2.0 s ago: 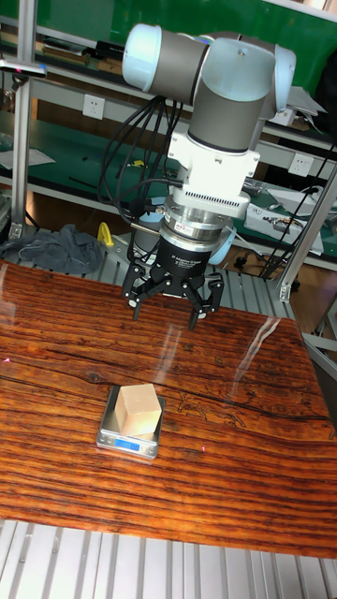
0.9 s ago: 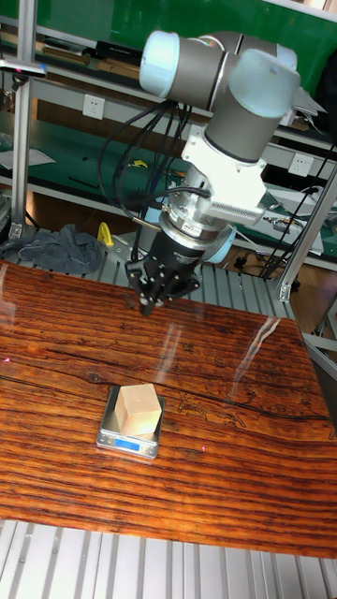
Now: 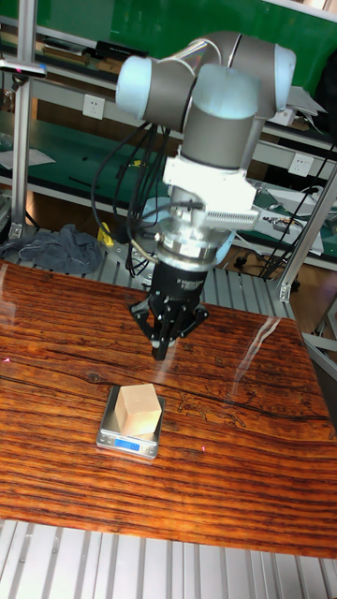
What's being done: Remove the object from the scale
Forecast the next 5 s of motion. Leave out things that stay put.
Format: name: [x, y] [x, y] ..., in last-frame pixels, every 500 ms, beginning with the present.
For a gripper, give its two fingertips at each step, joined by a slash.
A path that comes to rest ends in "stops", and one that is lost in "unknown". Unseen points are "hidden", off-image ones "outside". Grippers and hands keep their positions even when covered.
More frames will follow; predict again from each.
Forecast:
black two-finger gripper: [156, 359]/[162, 360] [154, 365]/[159, 366] [154, 366]/[159, 366] [140, 366]/[177, 361] [131, 363]/[176, 361] [127, 369]/[170, 368] [124, 374]/[163, 375] [125, 381]/[164, 380] [116, 387]/[151, 386] [120, 385]/[156, 384] [120, 390]/[157, 389]

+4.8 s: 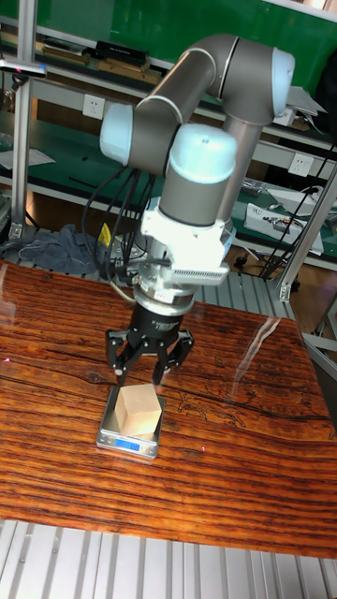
wooden cube: [138, 410] [138, 410] [138, 410] [140, 409] [143, 408] [145, 408] [145, 408] [145, 408] [145, 408] [147, 405] [149, 401]
black two-finger gripper: [120, 386]/[156, 384] [120, 396]/[159, 395] [120, 405]/[161, 406] [122, 408]/[164, 409] [127, 406]/[168, 405] [130, 404]/[171, 402] [129, 403]/[172, 402] [126, 405]/[172, 404] [123, 407]/[173, 406] [126, 406]/[172, 405] [129, 405]/[170, 403]

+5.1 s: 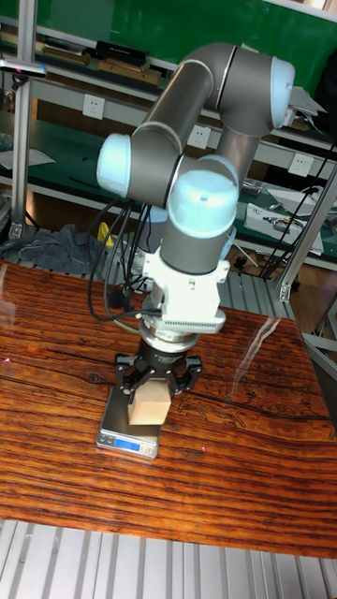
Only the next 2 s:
wooden cube: [150, 401] [172, 406] [187, 413] [190, 421] [192, 430]
black two-finger gripper: [130, 404]/[170, 403] [152, 409]/[192, 409] [166, 413]/[207, 414] [171, 416]/[210, 418] [175, 420]/[213, 421]

